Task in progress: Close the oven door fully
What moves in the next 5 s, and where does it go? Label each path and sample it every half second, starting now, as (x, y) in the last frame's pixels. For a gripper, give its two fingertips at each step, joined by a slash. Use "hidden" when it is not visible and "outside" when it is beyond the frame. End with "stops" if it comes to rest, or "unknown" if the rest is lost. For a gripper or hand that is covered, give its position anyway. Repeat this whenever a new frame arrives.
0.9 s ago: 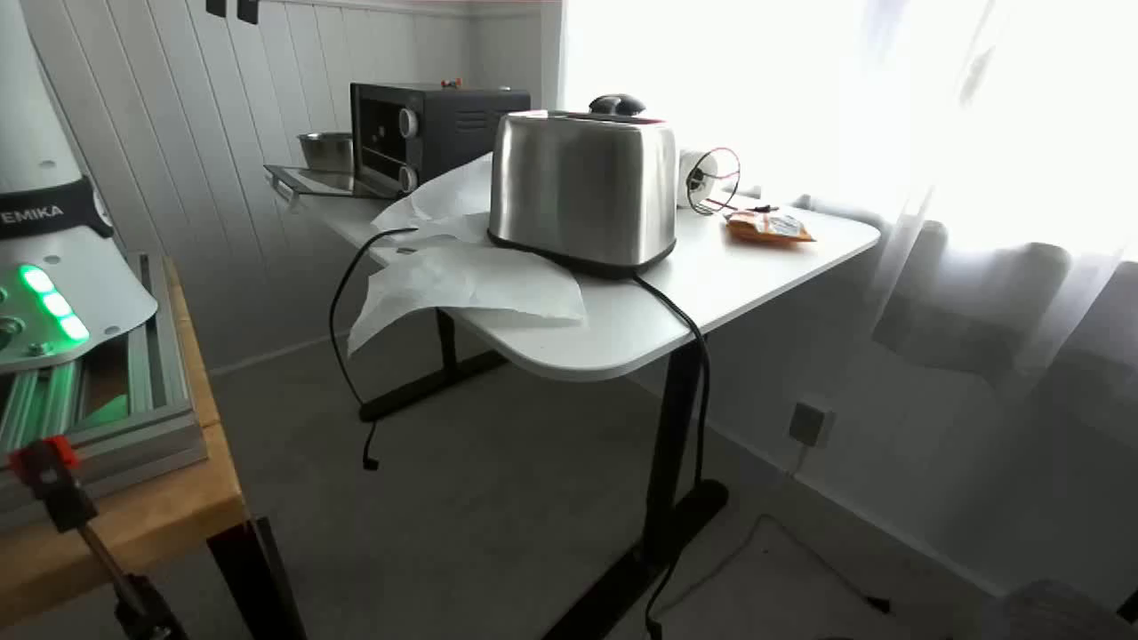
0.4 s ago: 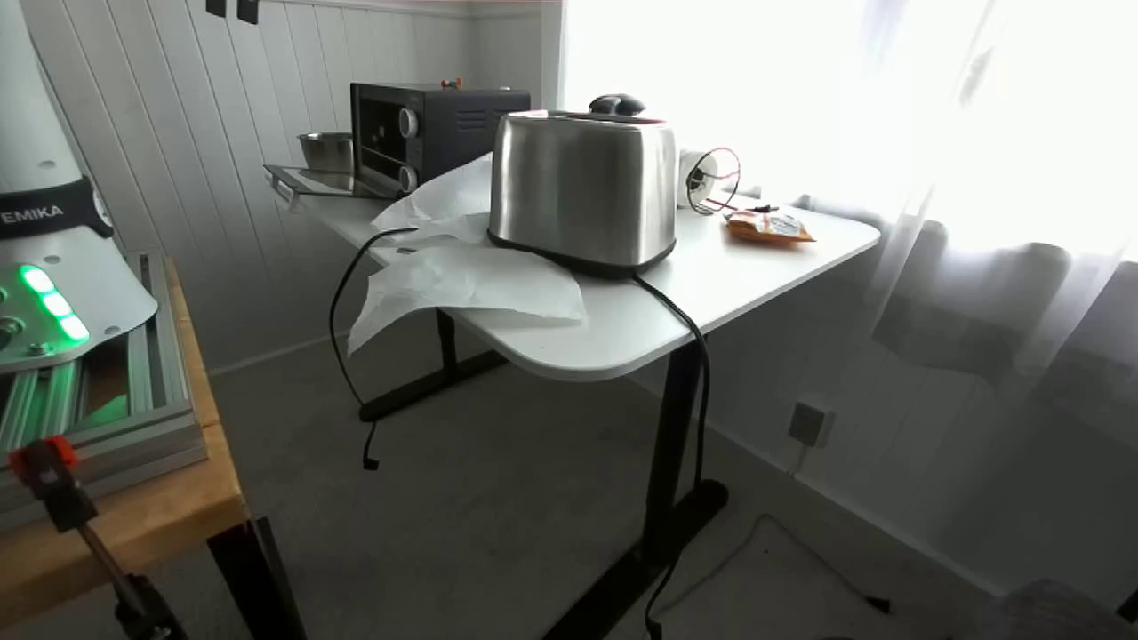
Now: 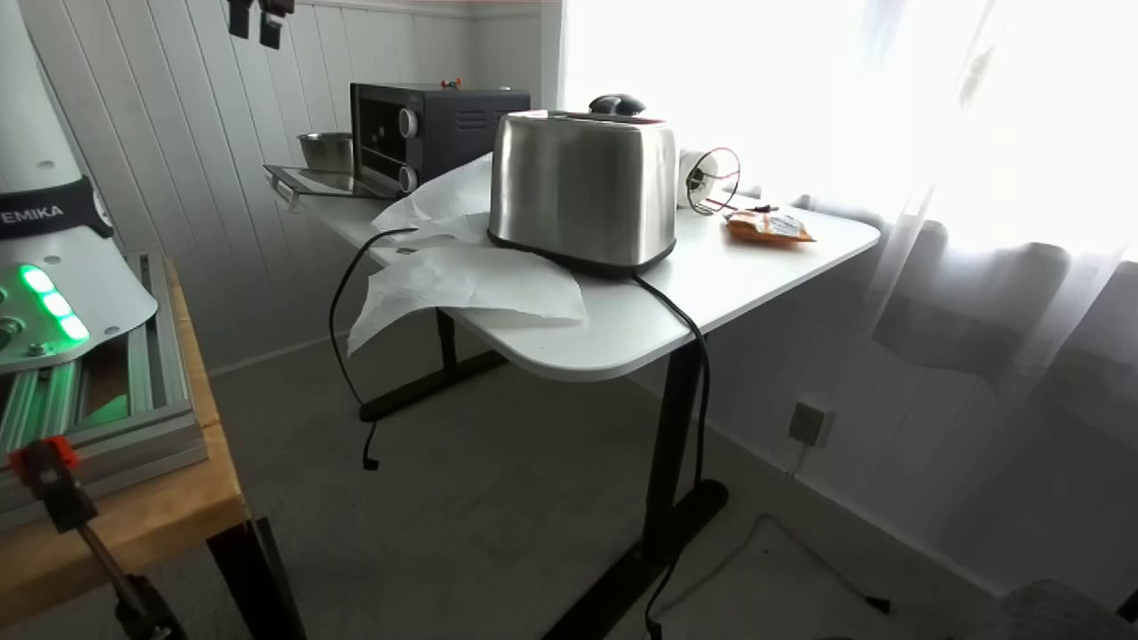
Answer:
glass oven door: (329, 183) (329, 183) (329, 183) (329, 183) (329, 183) (329, 183) (329, 183) (328, 176) (327, 169) (327, 164) (341, 151)
gripper: (272, 48)/(244, 40) (333, 110)/(289, 91) (343, 139)/(297, 107) (347, 148)/(302, 116) (349, 167)/(306, 132) (348, 205)/(307, 164) (351, 209)/(316, 164) (340, 202)/(317, 152) (333, 185)/(319, 132) (333, 177)/(322, 123) (333, 160)/(319, 104)

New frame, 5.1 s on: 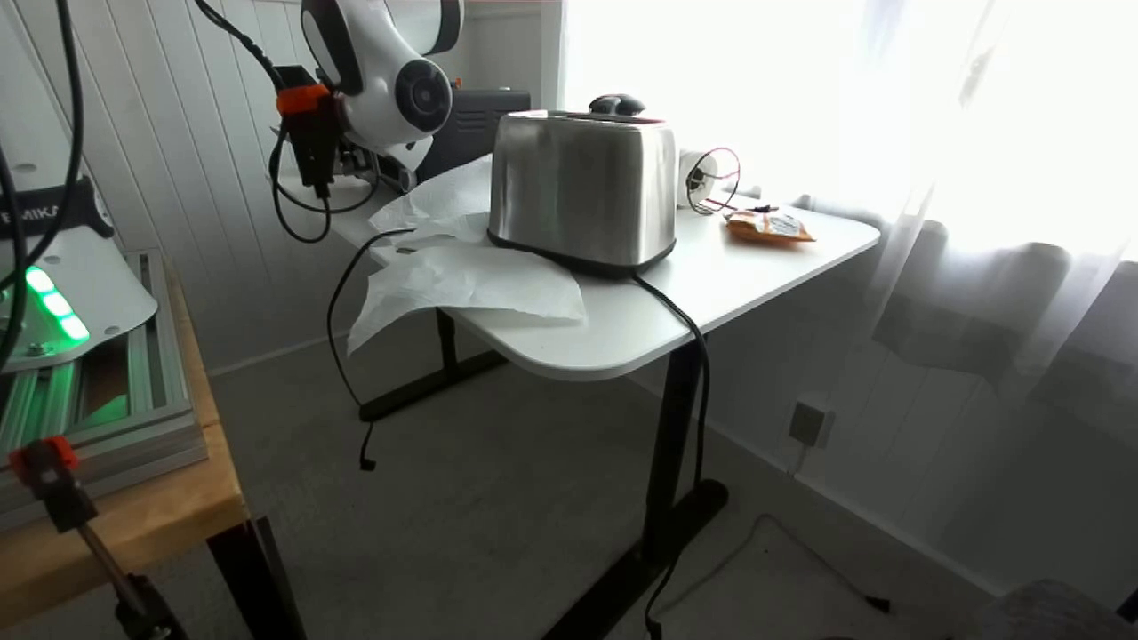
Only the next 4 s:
glass oven door: (343, 149) (353, 142) (363, 140) (372, 139) stops
gripper: (333, 157)/(318, 101) (331, 139)/(313, 81) (333, 119)/(314, 59) (348, 107)/(327, 45) (363, 117)/(339, 59) (383, 118)/(361, 71) (373, 122)/(348, 90) (365, 113)/(333, 91) (354, 86)/(317, 66)

